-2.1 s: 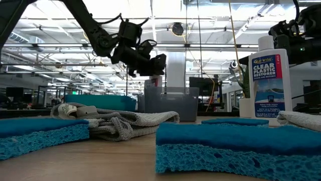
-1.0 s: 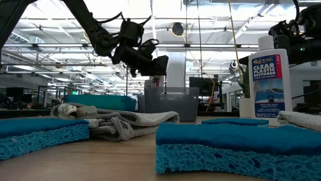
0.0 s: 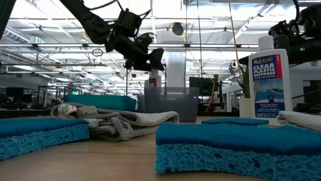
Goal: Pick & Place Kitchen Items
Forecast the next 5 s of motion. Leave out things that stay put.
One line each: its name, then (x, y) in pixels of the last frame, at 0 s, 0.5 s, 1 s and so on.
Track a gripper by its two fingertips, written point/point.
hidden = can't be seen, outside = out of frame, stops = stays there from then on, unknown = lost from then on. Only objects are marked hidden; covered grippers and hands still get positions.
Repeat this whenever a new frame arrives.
folded grey towel: (113, 122) (113, 122) (113, 122) (113, 122) (113, 122) (119, 121) (72, 118) stops
robot's left gripper: (155, 70)/(165, 69) (152, 43)/(160, 38) (135, 24)/(131, 11) (131, 20)/(123, 5) (141, 67)/(129, 55) (131, 131)/(118, 133) (92, 119)/(80, 120) (103, 92)/(93, 87) (100, 71)/(85, 54) (77, 74)/(42, 52) (70, 136)/(30, 128)

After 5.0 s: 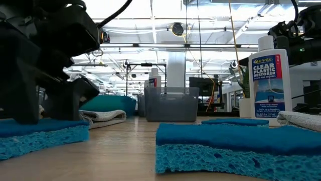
blue sponge: (36, 137) (41, 134) (74, 87) (160, 22) (165, 64) (168, 84) (168, 89) hidden hidden hidden hidden
robot's left gripper: (70, 136)/(30, 128) (65, 148)/(48, 148) (114, 78)/(114, 78) (157, 21)/(157, 20) (162, 55)/(162, 55) (165, 78)/(165, 78) (165, 79)/(165, 80) (163, 78)/(165, 81) (162, 57)/(165, 59) (126, 59)/(124, 54) (110, 85)/(107, 81)

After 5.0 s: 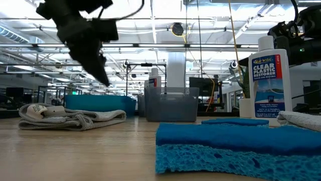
folded grey towel: (72, 118) (72, 118) (59, 120) (53, 121) (53, 121) (52, 120) (65, 119) (66, 119) (66, 119) (79, 118) (124, 115)
robot's left gripper: (110, 85)/(107, 81) (103, 119)/(100, 122) (98, 118)/(92, 114) (99, 115)/(91, 114) (89, 129)/(80, 127) (89, 129)/(89, 129) (99, 117)/(98, 117) (101, 115)/(101, 115) (102, 114)/(102, 114) (110, 111)/(110, 111) (123, 105)/(123, 104)

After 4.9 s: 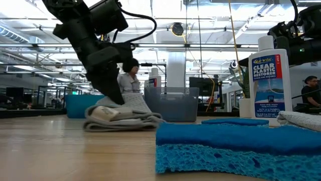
folded grey towel: (123, 115) (128, 114) (133, 113) (137, 112) (134, 113) (76, 120) (44, 126) stops
robot's left gripper: (123, 105)/(123, 105) (125, 104)/(125, 104) (130, 100)/(131, 100) (129, 100)/(130, 100) (127, 100)/(127, 100) (85, 110)/(85, 110) (70, 120)/(69, 119) (72, 130)/(64, 130) (78, 131)/(57, 131) (76, 131)/(55, 131) (70, 132)/(53, 132)

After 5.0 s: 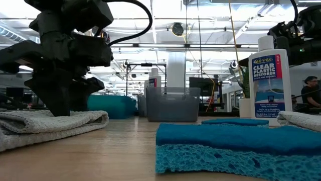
folded grey towel: (42, 128) (43, 128) (44, 127) (46, 115) (56, 97) (67, 73) (78, 44) (88, 47) (98, 58) (106, 57) (107, 69)
robot's left gripper: (70, 132)/(53, 132) (71, 131)/(62, 132) (74, 126)/(73, 126) (77, 96)/(76, 96) (77, 60)/(77, 59) (77, 32)/(76, 31) (77, 6)/(76, 5) (78, 12)/(77, 11) (95, 38)/(95, 38) (106, 35)/(106, 36) (108, 54)/(108, 54)

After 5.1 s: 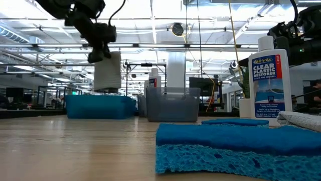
folded grey towel: (108, 72) (110, 90) (108, 97) (105, 100) (102, 103) (101, 105) hidden hidden hidden hidden hidden
robot's left gripper: (110, 56)/(110, 56) (114, 75)/(114, 76) (109, 86)/(109, 86) (107, 92)/(106, 92) (99, 100)/(97, 101) (97, 102)/(95, 103) (106, 90)/(104, 91) (97, 95)/(98, 96) (96, 103)/(97, 103) (106, 95)/(106, 96) (105, 106)/(105, 106)

